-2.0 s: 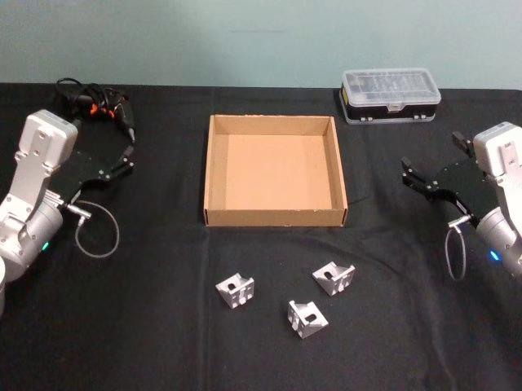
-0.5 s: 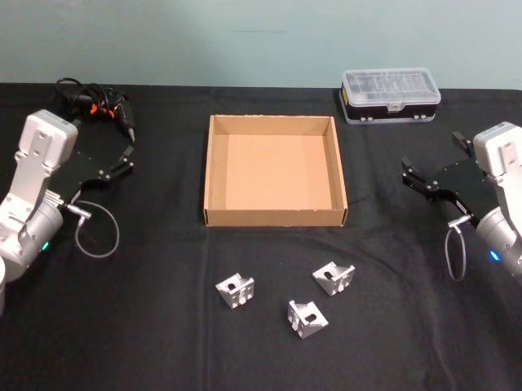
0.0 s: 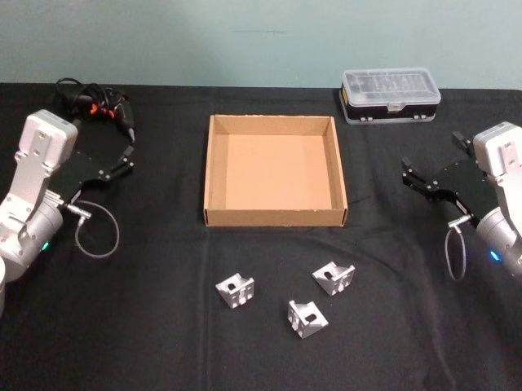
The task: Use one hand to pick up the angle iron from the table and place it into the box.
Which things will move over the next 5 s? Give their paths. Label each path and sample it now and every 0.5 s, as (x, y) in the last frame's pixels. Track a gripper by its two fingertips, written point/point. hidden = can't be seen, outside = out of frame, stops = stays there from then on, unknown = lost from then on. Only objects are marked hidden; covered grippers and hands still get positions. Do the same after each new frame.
robot's right gripper: (406, 163)/(454, 138) (399, 170)/(446, 143) (364, 276)/(395, 234) (347, 302)/(373, 257) (331, 298)/(362, 259) (315, 293)/(351, 261) (310, 289)/(348, 262) (310, 287)/(349, 260) (310, 288)/(348, 260) (315, 283)/(341, 264) (320, 279)/(337, 267)

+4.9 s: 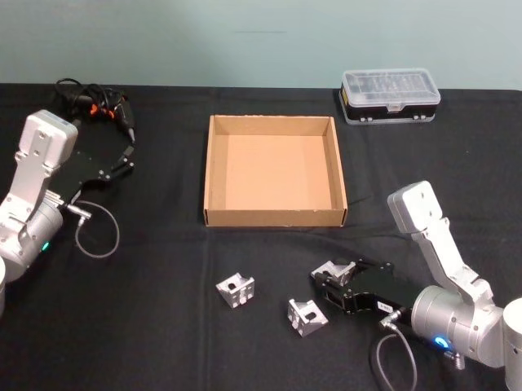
silver angle bracket: (333, 275) (333, 270) (343, 225) (357, 142) (339, 122) (315, 128) (297, 141) (291, 158) stops
robot's right gripper: (320, 279)/(337, 267) (319, 276)/(336, 263) (329, 233)/(347, 221) (345, 140)/(364, 132) (323, 118)/(342, 109) (300, 125)/(318, 116) (283, 139)/(301, 130) (278, 141)/(306, 127) (273, 143)/(312, 124) (292, 149)/(330, 127) (326, 202)/(356, 171)

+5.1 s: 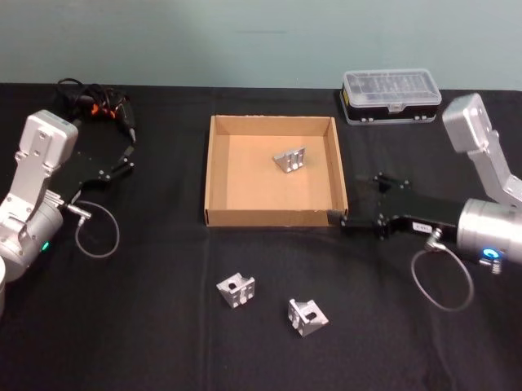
silver angle bracket: (307, 317) (307, 317) (307, 317) (307, 317) (307, 317) (307, 317) (306, 316) (305, 310) (300, 263) (295, 216) (290, 170)
robot's right gripper: (331, 217)/(357, 183) (341, 261)/(352, 214) (313, 303)/(318, 246) (304, 325)/(305, 265) (297, 338)/(297, 279) (292, 341)/(293, 283) (291, 333)/(292, 289) (292, 322)/(292, 299) (292, 322)/(292, 299) (284, 267)/(288, 245) (276, 167)/(287, 151)

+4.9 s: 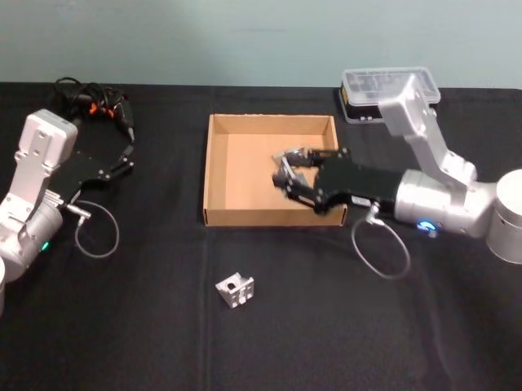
silver angle bracket: (291, 178) (286, 138) (282, 153) (279, 177) (279, 182) stops
robot's right gripper: (278, 186)/(287, 168) (273, 140)/(286, 127) (267, 157)/(280, 145) (264, 159)/(282, 142) (259, 166)/(289, 136) (258, 169)/(289, 137) (256, 189)/(281, 150) (258, 291)/(263, 235) (254, 322)/(254, 265) (247, 315)/(250, 261) (241, 315)/(245, 262)

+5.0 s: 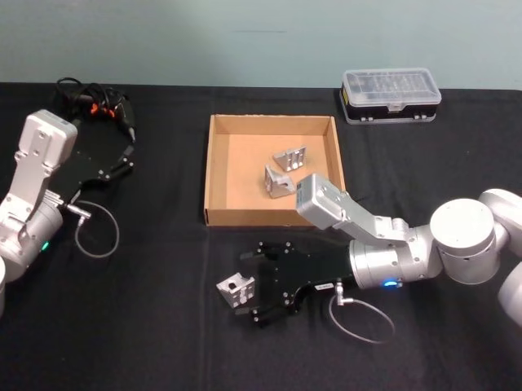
silver angle bracket: (236, 290) (236, 290) (238, 287) (240, 285) (242, 282) (238, 229) (261, 145) (277, 116) (275, 128) (266, 150) (258, 162)
robot's right gripper: (241, 315)/(245, 262) (236, 312)/(241, 260) (236, 304)/(239, 267) (239, 291)/(240, 279) (240, 287)/(241, 281) (235, 233)/(236, 228) (260, 132)/(263, 128) (275, 115)/(278, 112) (271, 128)/(274, 125) (266, 139)/(270, 137) (259, 142)/(272, 132)

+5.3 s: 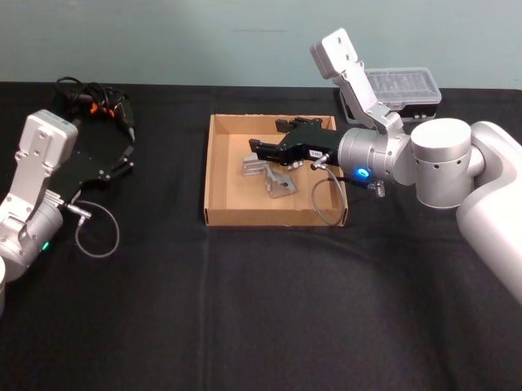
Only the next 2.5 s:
robot's right gripper: (253, 146)/(278, 127) (248, 140)/(281, 113) (271, 119)/(309, 89) (308, 138)/(352, 106) stops

